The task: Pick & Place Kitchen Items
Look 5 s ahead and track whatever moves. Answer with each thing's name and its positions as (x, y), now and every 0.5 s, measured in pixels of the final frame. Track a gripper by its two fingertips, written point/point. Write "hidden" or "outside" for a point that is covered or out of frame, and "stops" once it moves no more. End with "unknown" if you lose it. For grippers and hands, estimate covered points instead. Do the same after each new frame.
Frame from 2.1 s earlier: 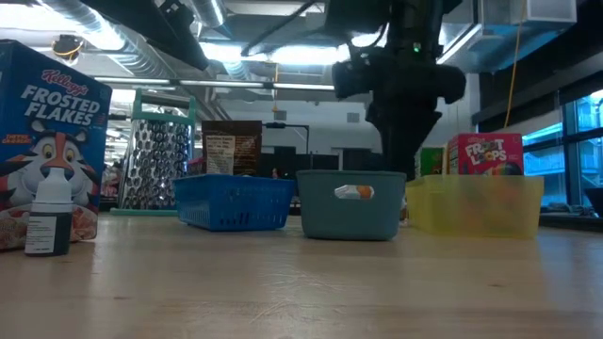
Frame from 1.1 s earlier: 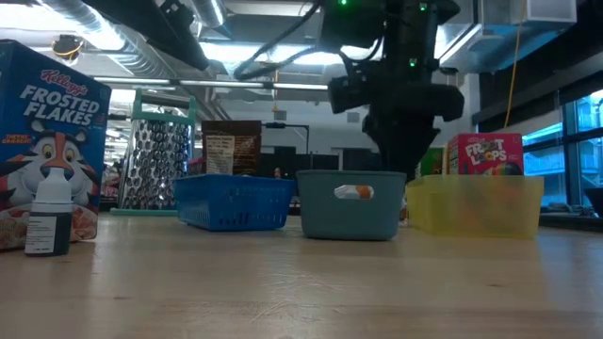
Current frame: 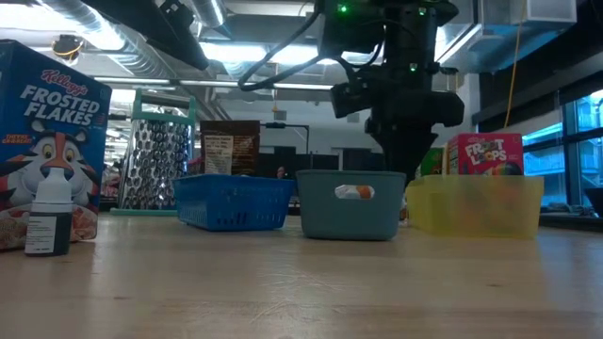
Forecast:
orange squeeze bottle with yellow nozzle: (359, 200) (366, 187) (373, 182) (382, 181) (390, 181) (396, 181) (401, 181) (403, 181) (399, 183) (394, 185) (391, 186)
teal plastic basket: (351, 204) (351, 204) (353, 205) (356, 205) (360, 205) (362, 205) stops
robot's left gripper: (203, 67)/(174, 47) (203, 67)/(174, 47) (198, 66)/(166, 44) (195, 63)/(159, 40) (195, 62)/(159, 41) (195, 62)/(159, 41) (195, 64)/(158, 43) stops
robot's right gripper: (396, 194)/(393, 193) (396, 167)/(394, 166) (402, 139)/(400, 139) (398, 141)/(397, 142) (414, 141)/(413, 142) (428, 139)/(427, 140) (411, 141)/(410, 143) (424, 139)/(424, 141) (417, 148)/(416, 149) (409, 149)/(409, 151) (401, 151)/(402, 153)

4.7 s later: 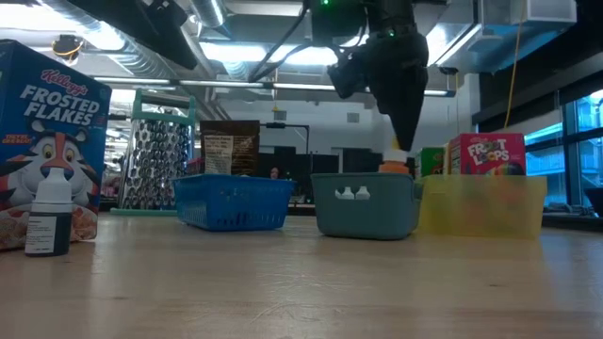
robot's right gripper: (405, 150)/(405, 152) (399, 151)/(400, 154) (385, 131)/(388, 136) (404, 113)/(407, 115) (380, 104)/(386, 103) (377, 122)/(390, 122) (375, 139)/(390, 141) (374, 161)/(391, 163) (383, 181)/(401, 181) (384, 188)/(402, 188) (384, 198)/(402, 198)

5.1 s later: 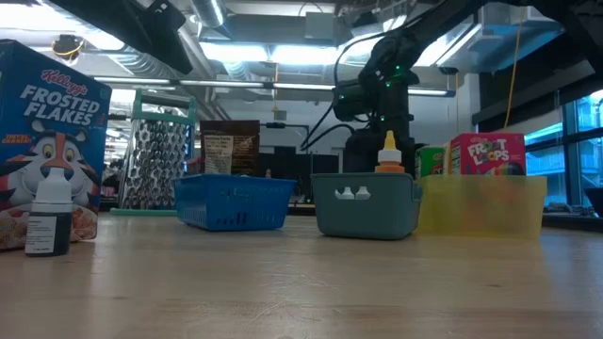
robot's right gripper: (384, 198)/(402, 198) (389, 198)/(404, 198) (392, 197)/(404, 197) (390, 186)/(400, 186) (389, 186)/(396, 186) (380, 187)/(396, 185) (367, 185)/(385, 186) (366, 189)/(384, 190) (368, 212)/(385, 212) (370, 216)/(383, 215) (370, 204)/(383, 203)

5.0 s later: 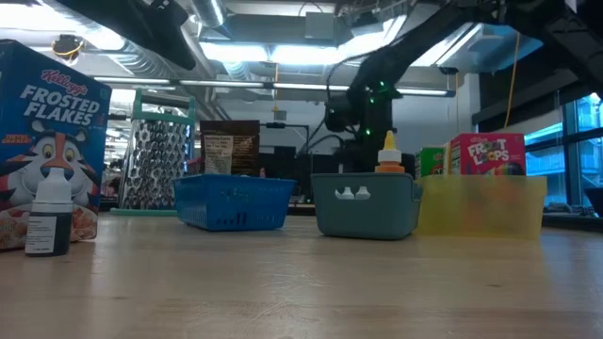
small wrapped snack bar: hidden (359, 137) (329, 61) (295, 3) hidden hidden hidden hidden hidden hidden hidden
robot's left gripper: (190, 67)/(150, 47) (199, 68)/(173, 60) (212, 55)/(195, 46) (258, 5)/outside outside/(267, 6) outside outside outside outside outside outside
robot's right gripper: (370, 204)/(383, 203) (351, 145)/(362, 145) (321, 67)/(329, 75) outside/(297, 12) outside outside outside outside outside outside outside

